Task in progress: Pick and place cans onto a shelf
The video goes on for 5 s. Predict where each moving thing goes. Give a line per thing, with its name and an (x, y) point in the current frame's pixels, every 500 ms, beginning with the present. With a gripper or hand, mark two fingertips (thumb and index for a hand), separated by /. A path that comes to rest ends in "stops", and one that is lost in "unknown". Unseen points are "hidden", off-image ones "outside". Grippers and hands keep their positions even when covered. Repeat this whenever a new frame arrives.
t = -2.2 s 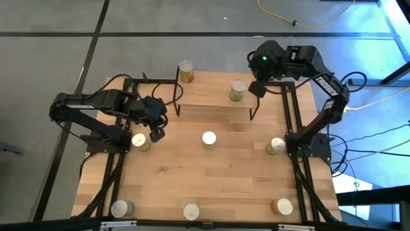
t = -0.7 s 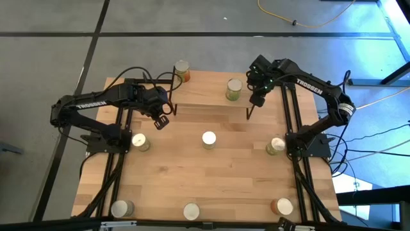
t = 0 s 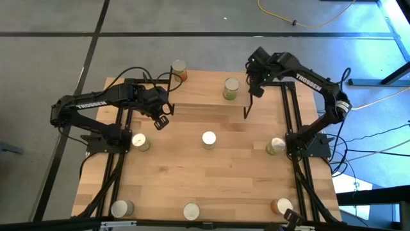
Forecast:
green-label can: (231, 89) (231, 89) (230, 89) (228, 86) (224, 81) (222, 79) (221, 77) (217, 75) (213, 73) stops
robot's right gripper: (258, 81)/(258, 81) (251, 93)/(251, 93) (239, 98)/(239, 98) (234, 93)/(234, 93) (228, 84)/(228, 84) (234, 86)/(234, 86) (230, 80)/(230, 80) (221, 79)/(221, 79) (217, 80)/(217, 80) (225, 70)/(225, 70) (220, 69)/(220, 69)

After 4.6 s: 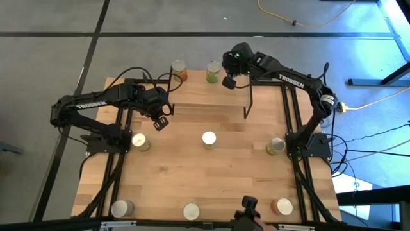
green-label can: (213, 72) (211, 72) (207, 73) (203, 73) stops
hand on the right: (252, 228)/(255, 218) (245, 227)/(247, 217) (240, 227)/(242, 217) (235, 228)/(237, 217) outside outside outside outside outside outside outside
robot's left gripper: (163, 115)/(163, 115) (163, 115)/(163, 115) (163, 115)/(163, 115) (163, 114)/(163, 114) (163, 114)/(163, 114) (163, 119)/(163, 119) (166, 128)/(166, 128) (167, 130)/(167, 130) (167, 130)/(167, 130) (173, 132)/(173, 132) (176, 134)/(176, 134)
robot's right gripper: (224, 68)/(224, 68) (219, 70)/(219, 70) (214, 69)/(214, 69) (209, 72)/(209, 72) (217, 71)/(217, 71) (236, 89)/(236, 89) (258, 115)/(258, 113) (265, 127)/(265, 124) (267, 135)/(266, 131) (267, 137)/(267, 135) (278, 143)/(277, 139)

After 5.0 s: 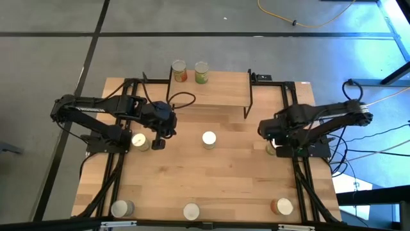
olive-label can: (275, 146) (275, 146) (275, 146) (275, 146) (275, 146) (273, 144) (265, 138) (259, 129) (248, 116) (237, 103) (229, 96)
robot's right gripper: (278, 143)/(277, 139) (277, 141)/(277, 137) (275, 139)/(274, 136) (275, 139)/(274, 136) (276, 139)/(276, 136) (276, 137)/(276, 137) (271, 134)/(271, 134) (267, 123)/(267, 123) (253, 106)/(253, 106) (238, 92)/(238, 92) (237, 87)/(237, 87)

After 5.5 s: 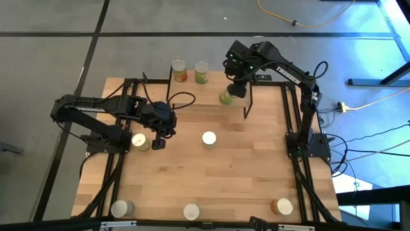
robot's right gripper: (235, 85)/(235, 84) (233, 84)/(233, 83) (234, 79)/(234, 79) (235, 82)/(235, 81) (232, 85)/(232, 84) (235, 82)/(235, 80) (227, 104)/(227, 104) (228, 104)/(228, 104) (227, 106)/(227, 106) (225, 89)/(225, 88) (225, 86)/(225, 86)

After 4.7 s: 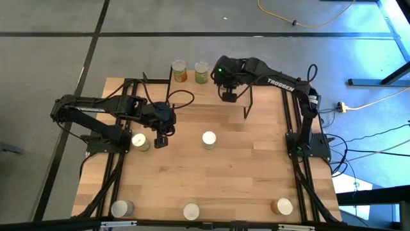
robot's left gripper: (175, 131)/(175, 131) (175, 131)/(175, 131) (175, 131)/(175, 131) (175, 130)/(175, 130) (173, 130)/(173, 130) (172, 138)/(172, 138) (171, 144)/(171, 144) stops
robot's right gripper: (225, 83)/(225, 83) (228, 90)/(228, 90) (226, 82)/(226, 82) (225, 77)/(225, 77) (227, 91)/(227, 91) (228, 122)/(228, 122) (221, 135)/(219, 131) (217, 143)/(214, 139) (216, 143)/(213, 140) (216, 144)/(213, 142) (212, 142)/(212, 142)

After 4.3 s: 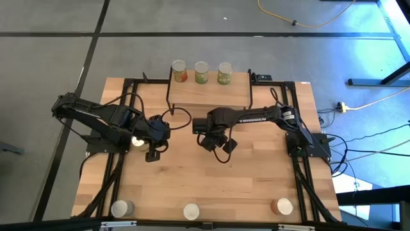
robot's right gripper: (217, 144)/(213, 141) (213, 143)/(212, 142) (213, 143)/(213, 143) (214, 140)/(214, 140) (214, 140)/(214, 140) (218, 133)/(218, 133) (227, 123)/(227, 123) (239, 100)/(239, 100) (242, 87)/(242, 87) (242, 86)/(242, 86) (242, 85)/(242, 83)

